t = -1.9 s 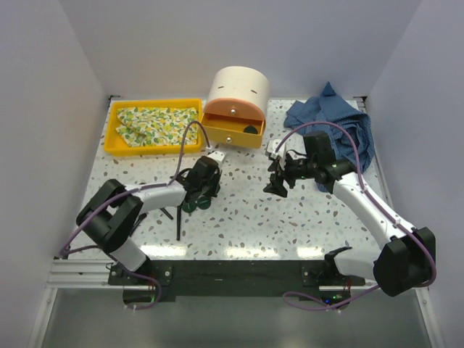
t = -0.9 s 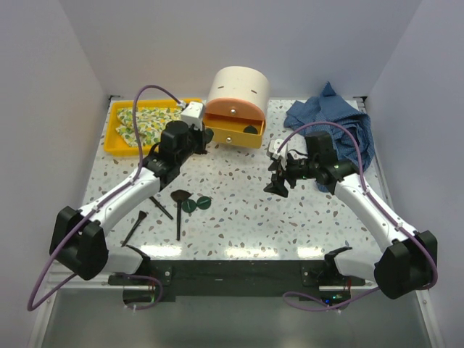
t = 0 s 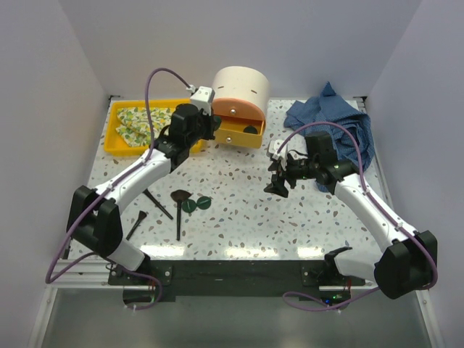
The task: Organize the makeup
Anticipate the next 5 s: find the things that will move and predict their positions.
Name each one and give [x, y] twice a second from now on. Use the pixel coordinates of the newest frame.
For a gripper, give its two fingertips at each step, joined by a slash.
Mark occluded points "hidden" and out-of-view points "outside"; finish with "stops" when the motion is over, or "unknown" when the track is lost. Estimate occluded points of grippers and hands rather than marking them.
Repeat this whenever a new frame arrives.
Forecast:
dark green round makeup puff: [215, 123] [222, 117] [230, 133] stops
robot's left gripper: [215, 122]/[216, 122] [222, 116]/[222, 116] [213, 121]/[226, 124] [200, 110]/[221, 114] [167, 143]/[194, 150] [141, 156]/[170, 159] [128, 157]/[159, 156] stops
robot's right gripper: [264, 189]/[268, 170] [264, 190]/[268, 170] [264, 190]/[267, 170] [264, 190]/[267, 170] [254, 198]/[254, 178] [223, 214]/[219, 194] [213, 213]/[212, 194] [206, 210]/[209, 192] [201, 210]/[206, 193] [195, 206]/[202, 190] [200, 203]/[205, 192]

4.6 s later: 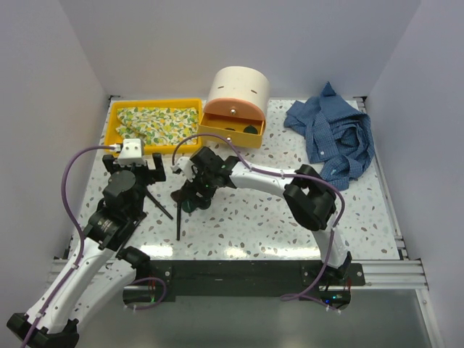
dark green round makeup puff: [204, 202] [204, 202] [211, 200] [218, 197] [230, 174] [243, 146] [246, 131] [246, 130] [246, 130] [244, 128] hidden
robot's right gripper: [195, 205]/[203, 190] [200, 203]/[206, 192] [206, 201]/[206, 201] [215, 200]/[215, 200] [229, 165]/[229, 165] [245, 138]/[245, 138] [248, 125]/[249, 125] [248, 124]/[248, 124] [247, 125]/[247, 124] [246, 122]/[246, 121] [246, 124]/[248, 120]

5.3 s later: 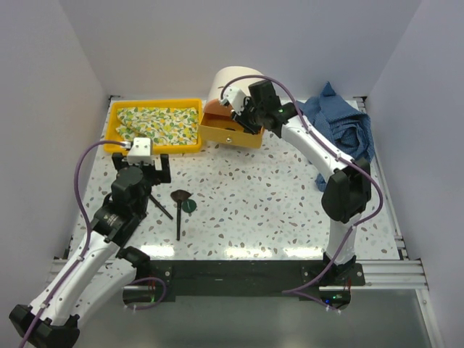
dark green round makeup puff: [189, 206] [189, 206] [189, 206] [189, 206] [189, 206] hidden hidden hidden hidden [220, 172] [227, 149]
robot's left gripper: [134, 158]/[165, 159] [149, 161]/[177, 165] [165, 171]/[191, 175] [180, 189]/[204, 189] [182, 204]/[208, 201] [185, 204]/[203, 201] [188, 202]/[197, 200] [192, 203]/[192, 203] [214, 197]/[214, 197] [223, 171]/[223, 171] [231, 147]/[231, 147]
robot's right gripper: [245, 125]/[250, 117] [251, 142]/[257, 130] [258, 180]/[263, 166] [259, 179]/[264, 166] [261, 178]/[266, 165] [261, 178]/[266, 164] stops

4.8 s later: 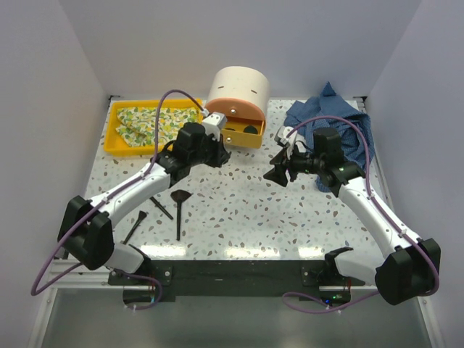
dark green round makeup puff: [224, 157] [230, 142] [234, 133] [236, 124] [238, 112] [236, 116] hidden hidden hidden hidden hidden
robot's left gripper: [229, 155]/[229, 155] [236, 141]/[236, 141] [239, 131]/[239, 131] [242, 121]/[242, 121] [244, 111]/[244, 111] [238, 116]/[242, 117] [233, 116]/[244, 119] [197, 118]/[219, 125] [162, 146]/[189, 154] [149, 151]/[178, 156] [144, 152]/[173, 156]
robot's right gripper: [264, 176]/[269, 162] [263, 176]/[269, 163] [263, 176]/[269, 163] [263, 176]/[269, 163] [264, 176]/[269, 163] [264, 176]/[270, 162] [265, 175]/[271, 162] [268, 175]/[274, 161] [267, 163]/[272, 148] [243, 162]/[246, 145] [230, 162]/[232, 144]

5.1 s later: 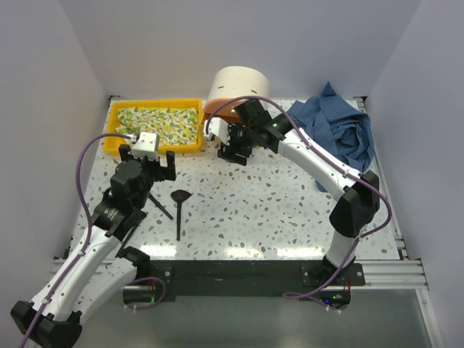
robot's left gripper: [144, 151]/[173, 156] [143, 151]/[173, 156] [143, 151]/[173, 156] [143, 151]/[173, 156] [143, 151]/[173, 156] [143, 151]/[173, 156] [142, 151]/[172, 155] [141, 151]/[171, 155] [141, 151]/[171, 155] [142, 151]/[172, 155] [157, 153]/[184, 160]
robot's right gripper: [230, 160]/[232, 143] [229, 158]/[231, 140] [228, 160]/[229, 143] [226, 159]/[228, 141] [225, 159]/[227, 141] [223, 160]/[224, 143] [221, 157]/[222, 142] [226, 149]/[226, 148] [235, 143]/[239, 126] [234, 152]/[240, 134] [252, 165]/[259, 146]

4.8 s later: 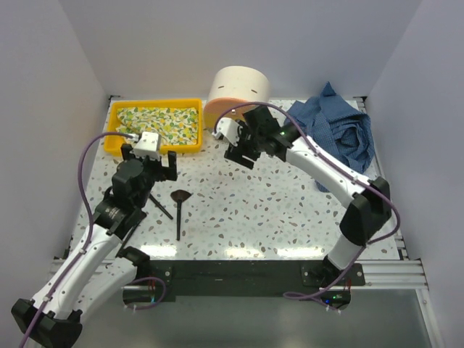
robot's left gripper: [146, 152]/[175, 156] [170, 154]/[195, 162] [192, 159]/[214, 163] [204, 163]/[223, 164] [214, 168]/[232, 169] [220, 166]/[238, 166] [224, 162]/[242, 162] [226, 151]/[241, 148] [226, 144]/[233, 141] [229, 142]/[234, 139] [231, 140]/[236, 137]
robot's right gripper: [240, 161]/[246, 141] [261, 171]/[270, 154] [265, 171]/[272, 156] stops

